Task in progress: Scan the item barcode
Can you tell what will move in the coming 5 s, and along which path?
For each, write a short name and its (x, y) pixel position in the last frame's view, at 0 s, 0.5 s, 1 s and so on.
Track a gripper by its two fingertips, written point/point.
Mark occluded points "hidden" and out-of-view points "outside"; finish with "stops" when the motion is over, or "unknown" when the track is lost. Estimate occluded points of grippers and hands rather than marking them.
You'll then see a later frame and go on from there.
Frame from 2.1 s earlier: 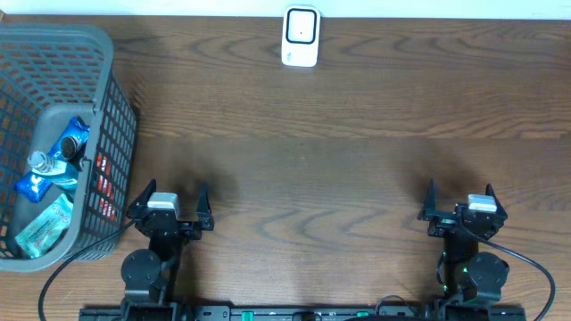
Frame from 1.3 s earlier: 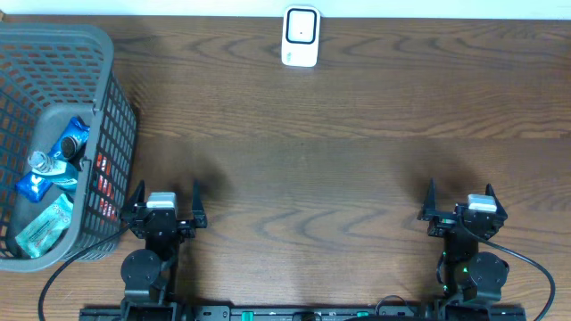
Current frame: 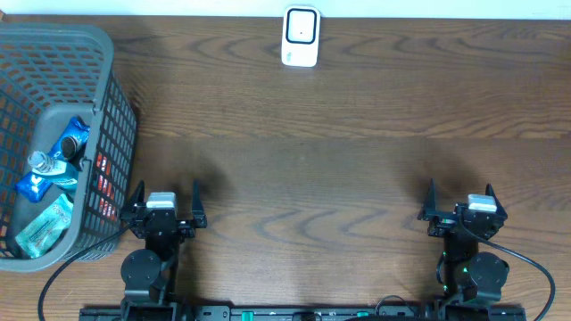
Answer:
robot's left gripper: (145, 179)/(195, 181) (145, 179)/(195, 181) (145, 179)/(195, 181) (145, 179)/(195, 181) (145, 179)/(195, 181) (146, 179)/(196, 182) (143, 183)/(194, 185) (135, 148)/(190, 149) (164, 130)/(213, 136) (97, 110)/(154, 100) (25, 123)/(73, 88)

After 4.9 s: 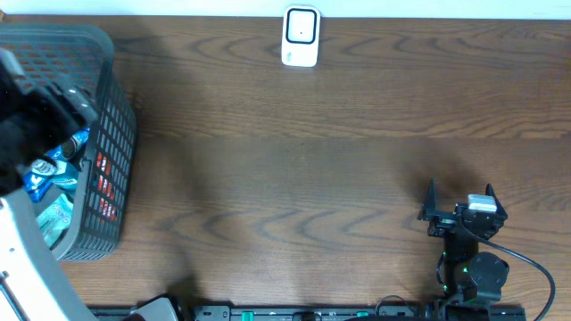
teal mouthwash bottle: (55, 170) (55, 170) (55, 170) (55, 170) (55, 170) (55, 170) (55, 170) (47, 162) (33, 120) (86, 86) (223, 111)
robot's left gripper: (43, 122)/(93, 90) outside/(28, 90) outside/(11, 94) outside/(28, 111) (17, 169)/(35, 121) (27, 182)/(47, 138) (44, 188)/(59, 151) (50, 180)/(56, 165) outside (62, 67)/(69, 47) (226, 79)/(246, 79)

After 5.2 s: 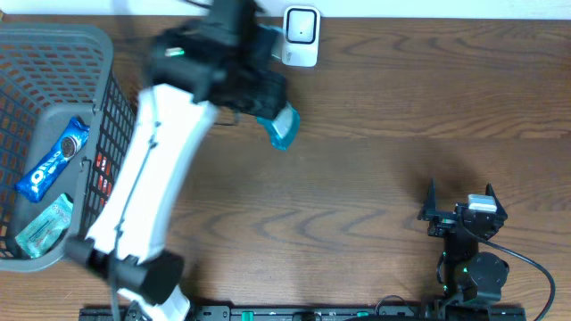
teal mouthwash bottle: (278, 120) (306, 136) (321, 139) (328, 143) stops
robot's left gripper: (270, 93)/(288, 99) (315, 114)/(327, 125) (329, 117)/(339, 129) (334, 121)/(342, 134) (334, 119)/(347, 140) (318, 112)/(341, 147) (75, 54)/(145, 45) (14, 147)/(14, 96) (51, 148)/(44, 108) (60, 162)/(48, 126) (53, 169)/(51, 161)

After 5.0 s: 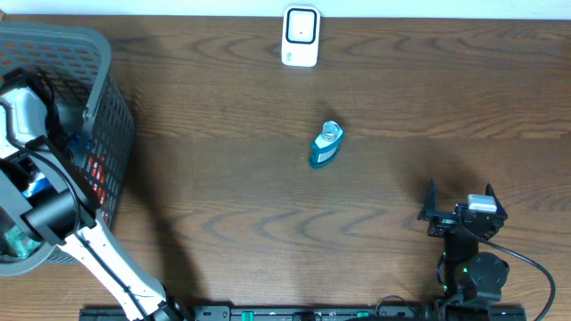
blue Oreo pack: (54, 163) (30, 135) (93, 75) (322, 107) (371, 132) (372, 150) (374, 168) stops
red coffee sachet: (98, 190) (98, 190) (98, 190) (98, 190) hidden hidden hidden (98, 190) (98, 190) (98, 190) (73, 174)
robot's left gripper: (53, 169)/(51, 161) (17, 143)/(17, 141) (57, 67)/(57, 64) (355, 83)/(357, 84) (395, 152)/(396, 153) (375, 152)/(402, 169) (344, 64)/(386, 94) outside/(38, 80) (39, 163)/(70, 132) (68, 177)/(97, 152) (96, 177)/(105, 170)

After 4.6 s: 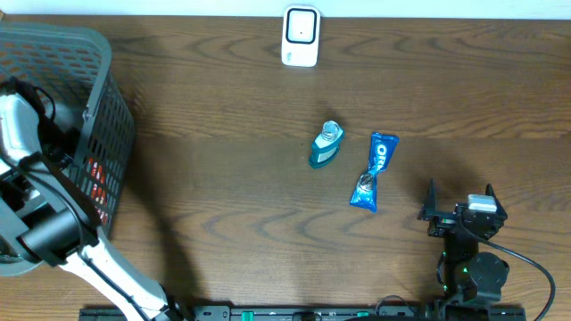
red coffee sachet: (98, 190) (67, 169) (36, 149) (91, 118) (207, 124) (266, 148) (277, 158) stops
robot's left gripper: (72, 180)/(102, 156) (101, 175)/(103, 173) (68, 156)/(70, 155) (29, 77)/(32, 75) (232, 99)/(235, 98) (281, 132)/(282, 132) (247, 119)/(289, 113) (17, 81)/(74, 42) outside (41, 213)/(35, 168) (37, 225)/(26, 182)

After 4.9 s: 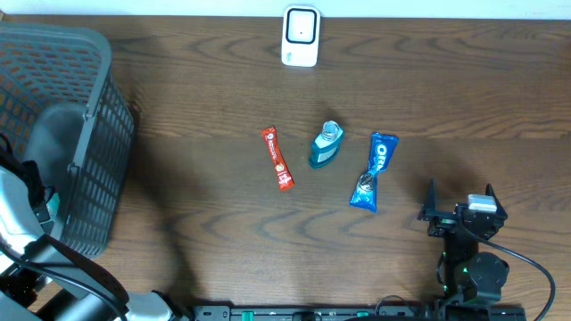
mint green wipes packet: (35, 226) (35, 226) (35, 226) (35, 226) hidden hidden hidden (246, 151) (245, 154) (241, 157) (234, 160)
robot's left gripper: (36, 224)/(26, 181) (45, 234)/(33, 192) (45, 237)/(31, 196) (38, 219)/(37, 217) outside (63, 64)/(64, 61) (215, 123)/(218, 122) (245, 158)/(253, 157) (243, 135)/(245, 135) (247, 155)/(248, 154) (244, 161)/(245, 161)

